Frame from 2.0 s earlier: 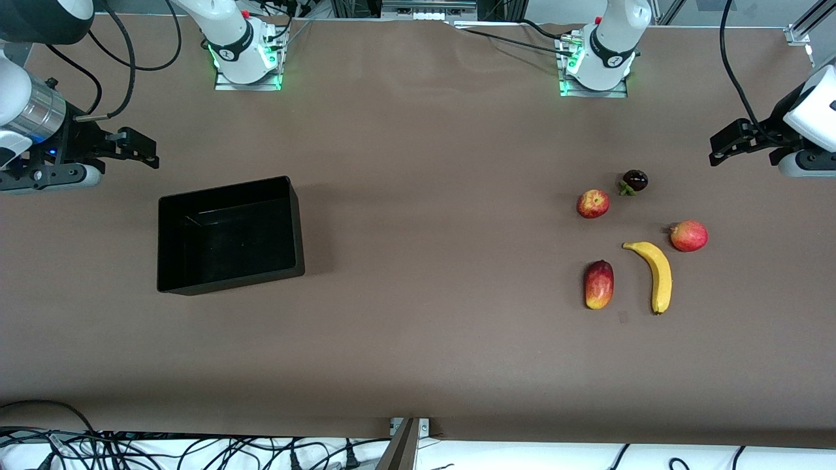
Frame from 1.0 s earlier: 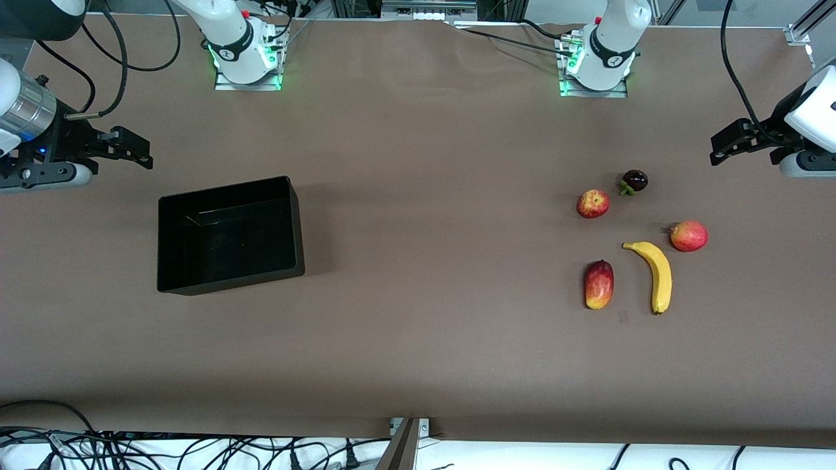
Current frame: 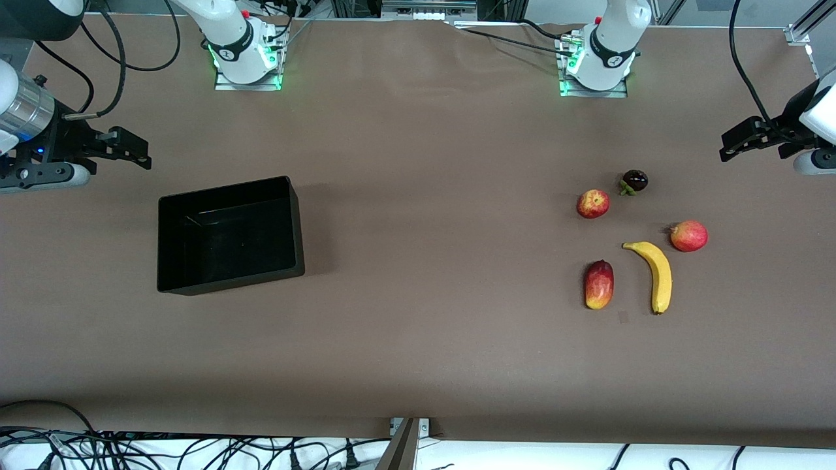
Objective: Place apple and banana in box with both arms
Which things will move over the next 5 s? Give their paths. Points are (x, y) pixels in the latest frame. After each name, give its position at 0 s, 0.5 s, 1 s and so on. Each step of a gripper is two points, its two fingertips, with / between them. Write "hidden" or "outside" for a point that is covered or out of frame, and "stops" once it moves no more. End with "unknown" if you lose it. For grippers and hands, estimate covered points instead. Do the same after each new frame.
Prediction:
black box: (230, 235) (230, 235) (230, 235) (230, 235) (245, 241) (315, 243) (430, 228) (479, 224) (503, 224) stops
robot's left gripper: (723, 157)/(777, 154) (712, 157)/(766, 155) (710, 158)/(763, 156) (710, 158)/(763, 156) (710, 159)/(764, 156) (711, 159)/(764, 156) (711, 159)/(765, 157) (706, 170)/(758, 166) (650, 194)/(691, 192) (622, 208)/(655, 201) (587, 210)/(618, 201)
robot's right gripper: (97, 169)/(147, 164) (105, 207)/(149, 203) (135, 232)/(173, 230) (153, 234)/(179, 233) (174, 239)/(176, 238) (237, 240)/(239, 240) (370, 212)/(372, 212) (428, 210)/(430, 210) (437, 212)/(440, 212) (402, 230)/(431, 231) (265, 219)/(310, 222)

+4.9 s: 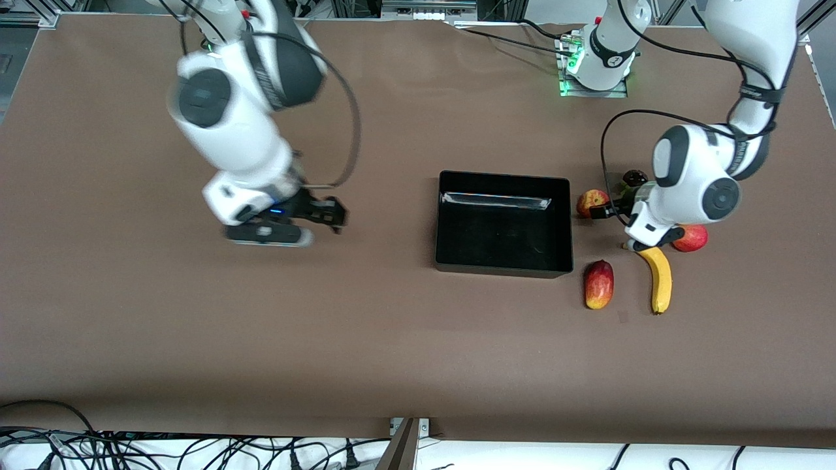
red-yellow apple: (593, 204) (595, 204) (611, 203) (598, 201) (555, 211) (536, 215) stops
yellow banana: (656, 273) (656, 273) (656, 273) (656, 273) (656, 273) (656, 273) (656, 273) (656, 273) (658, 274) (640, 266) (578, 245)
robot's left gripper: (592, 211)/(623, 201) (581, 204)/(606, 198) (594, 203)/(619, 197) (574, 201)/(602, 192) (519, 217)/(543, 208) (526, 224)/(559, 210) (636, 227)/(675, 216) (661, 276)/(697, 275) (656, 279)/(670, 279) (658, 276)/(671, 277) (566, 254)/(581, 255)
robot's right gripper: (291, 226)/(335, 229) (174, 186)/(221, 188) (106, 155)/(153, 155) (96, 149)/(144, 145) (82, 149)/(134, 145) (80, 150)/(133, 147) (80, 151)/(133, 148) (81, 152)/(133, 149) (82, 155)/(134, 152) (84, 155)/(137, 152) (88, 155)/(141, 150)

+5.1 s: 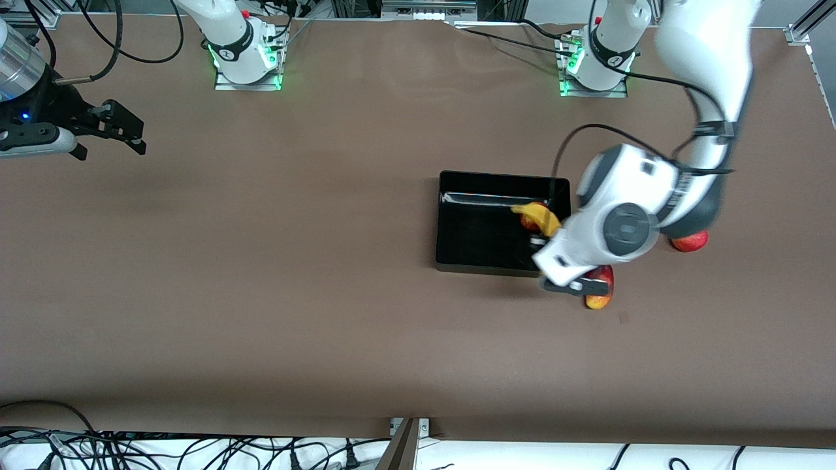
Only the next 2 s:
yellow banana: (553, 238) (483, 220) (469, 226) stops
robot's left gripper: (544, 246)/(558, 248) (471, 225)/(484, 229) (465, 231)/(477, 235) (460, 229)/(491, 236) (536, 230)/(580, 230)

